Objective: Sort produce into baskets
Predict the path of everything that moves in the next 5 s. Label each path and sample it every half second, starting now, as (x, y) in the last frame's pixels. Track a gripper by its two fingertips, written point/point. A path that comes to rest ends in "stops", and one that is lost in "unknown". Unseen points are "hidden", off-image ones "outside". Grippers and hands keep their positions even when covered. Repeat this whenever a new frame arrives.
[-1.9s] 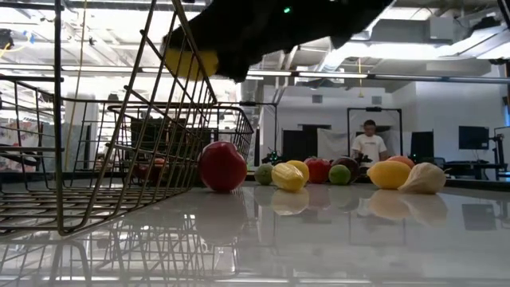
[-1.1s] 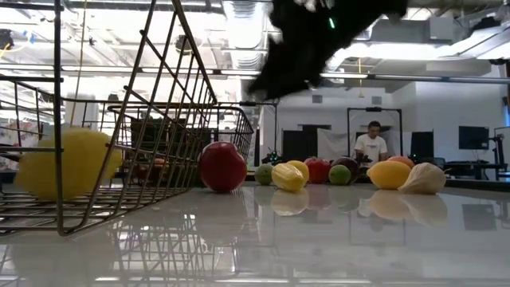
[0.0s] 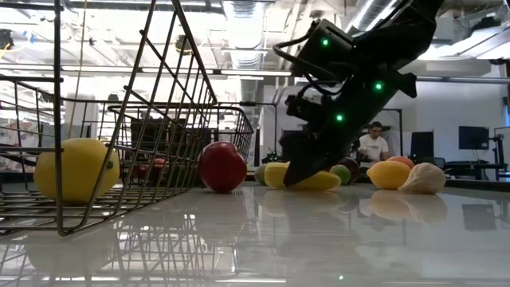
yellow corn cob: (302, 178) (293, 114) (260, 54) (202, 105) (172, 146) (164, 147) (157, 148) stops
robot's right gripper: (285, 184)/(303, 177) (285, 134)/(294, 134) (251, 32)/(262, 40) (205, 83)/(216, 91) (215, 79)/(229, 85) (278, 114)/(291, 118) (287, 158)/(293, 157) (294, 164)/(293, 162) (293, 136)/(289, 133) (298, 167)/(293, 156) (302, 179)/(299, 173)

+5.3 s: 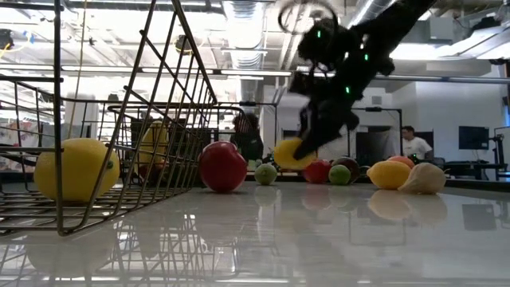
yellow lemon: (77, 171) (77, 171) (84, 171) (91, 171) (97, 171) stops
yellow lemon: (294, 154) (235, 45) (209, 87) (182, 129) (155, 171) stops
robot's right gripper: (294, 157)/(290, 154) (235, 38)/(231, 53) (178, 30)/(181, 52) (219, 44)/(219, 64) (239, 134)/(250, 138) (226, 140)/(237, 133) (217, 132)/(221, 129) (278, 187)/(267, 180) (264, 130)/(264, 132) (245, 159)/(243, 153) (233, 126)/(235, 127)

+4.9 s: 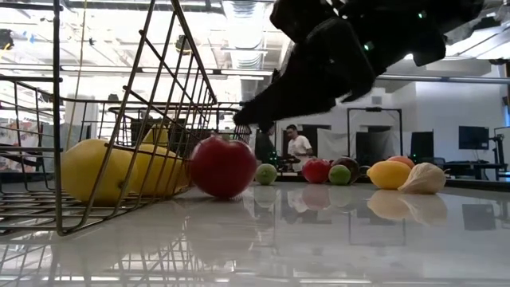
yellow lemon: (97, 171) (97, 171) (97, 171) (97, 171) (97, 171) (97, 171) (97, 171) (97, 171) (85, 168) (79, 169) (78, 170)
dark red apple: (223, 167) (222, 168) (221, 169) (222, 169) (223, 167) (258, 98) (235, 30) (172, 95) (157, 158) stops
robot's right gripper: (234, 123)/(236, 124) (236, 139)/(238, 140) (223, 135)/(230, 136) (217, 183)/(225, 172) (219, 177)/(227, 168) (263, 105)/(264, 110) (236, 25)/(235, 52) (155, 48)/(167, 76) (210, 59)/(214, 78) (345, 139)/(340, 135) (402, 172)/(399, 161)

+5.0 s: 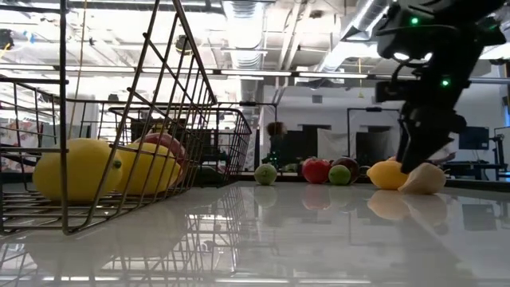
white garlic bulb: (424, 179) (424, 179) (424, 179) (387, 153) (296, 28) (224, 57) (224, 117) (224, 164) stops
robot's right gripper: (402, 172)/(399, 161) (419, 181)/(418, 169) (415, 182)/(415, 175) (380, 154)/(380, 152) (293, 22)/(295, 30) (219, 52)/(227, 59) (204, 81)/(216, 88) (260, 122)/(276, 124) (254, 154)/(272, 155) (253, 175)/(272, 172) (259, 183)/(274, 180)

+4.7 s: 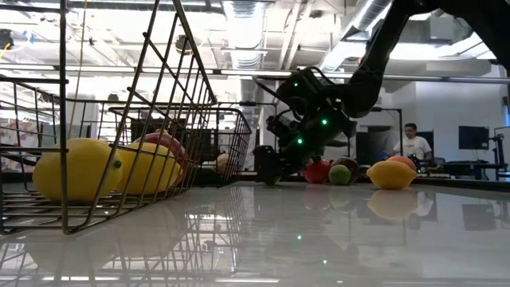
pale green vegetable: (269, 174) (270, 169) (260, 105) (241, 132) (221, 158) (214, 169) stops
golden yellow lemon: (390, 175) (390, 175) (390, 175) (390, 175) (390, 175) (390, 175) (390, 175) (392, 175) (371, 131) (327, 55) (226, 38)
robot's right gripper: (256, 181)/(274, 178) (260, 175)/(274, 172) (250, 114)/(262, 113) (207, 85)/(219, 89) (203, 90)/(218, 93) (297, 119)/(310, 118) (357, 160)/(368, 158) (379, 177)/(390, 174) (363, 161)/(371, 165) (323, 34)/(319, 61) (206, 14)/(213, 41)

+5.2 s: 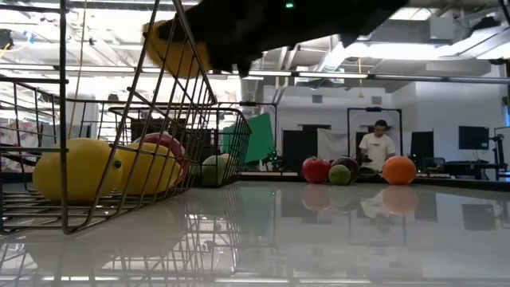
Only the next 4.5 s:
golden yellow lemon: (178, 49) (163, 118) (166, 121) (169, 124) stops
green lime: (339, 175) (339, 175) (339, 175) (339, 175) (339, 175) (339, 175) (334, 173) (302, 86) (246, 65) (186, 65)
robot's right gripper: (162, 35)/(175, 59) (142, 42)/(160, 69) (226, 50)/(237, 65) (318, 131)/(332, 125) (327, 160)/(348, 156) (324, 182)/(346, 178) (325, 181)/(339, 179) (294, 101)/(292, 114) (222, 6)/(221, 33) (146, 46)/(155, 69)

